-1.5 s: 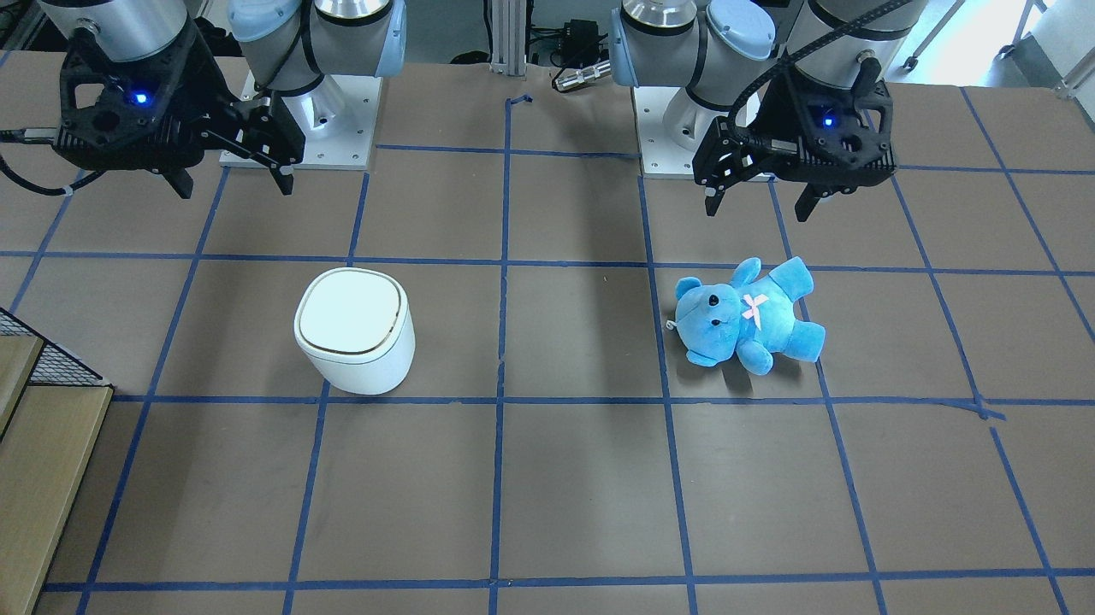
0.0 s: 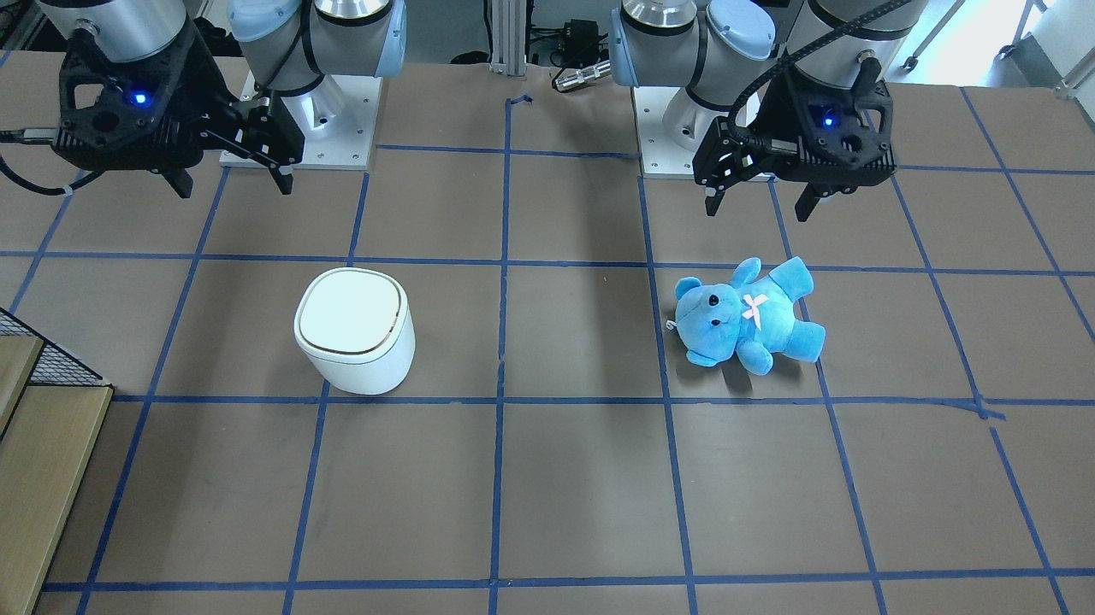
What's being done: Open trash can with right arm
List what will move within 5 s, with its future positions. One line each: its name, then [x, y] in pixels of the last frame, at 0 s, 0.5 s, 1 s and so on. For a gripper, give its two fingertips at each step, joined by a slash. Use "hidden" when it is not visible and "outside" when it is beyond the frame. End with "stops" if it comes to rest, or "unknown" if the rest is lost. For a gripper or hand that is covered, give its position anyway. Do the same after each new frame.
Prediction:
robot's right gripper: [284, 187]/[192, 189] [284, 188]/[192, 189] [285, 188]/[192, 190] [289, 188]/[198, 189] [305, 200]/[284, 200] [311, 278]/[310, 278] [323, 312]/[322, 312] [335, 299]/[335, 299] stops

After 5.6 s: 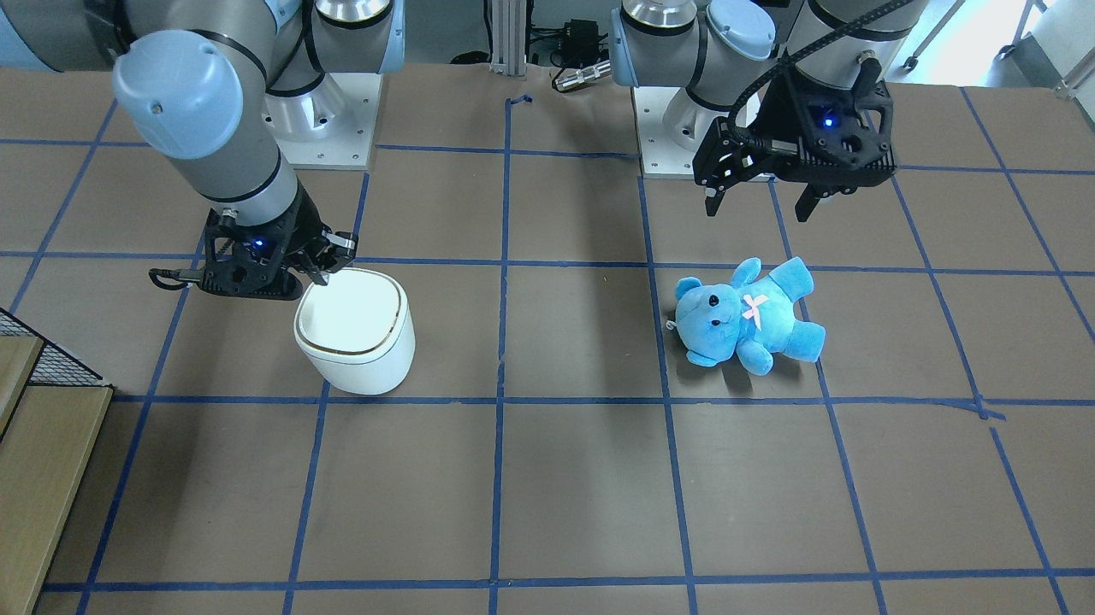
robot's right gripper: [321, 278]/[321, 278] [306, 242]/[306, 242] [294, 218]/[293, 218] [313, 211]/[247, 207] [293, 212]/[204, 218] [272, 214]/[183, 214] [276, 214]/[188, 208] [292, 211]/[205, 203] stops

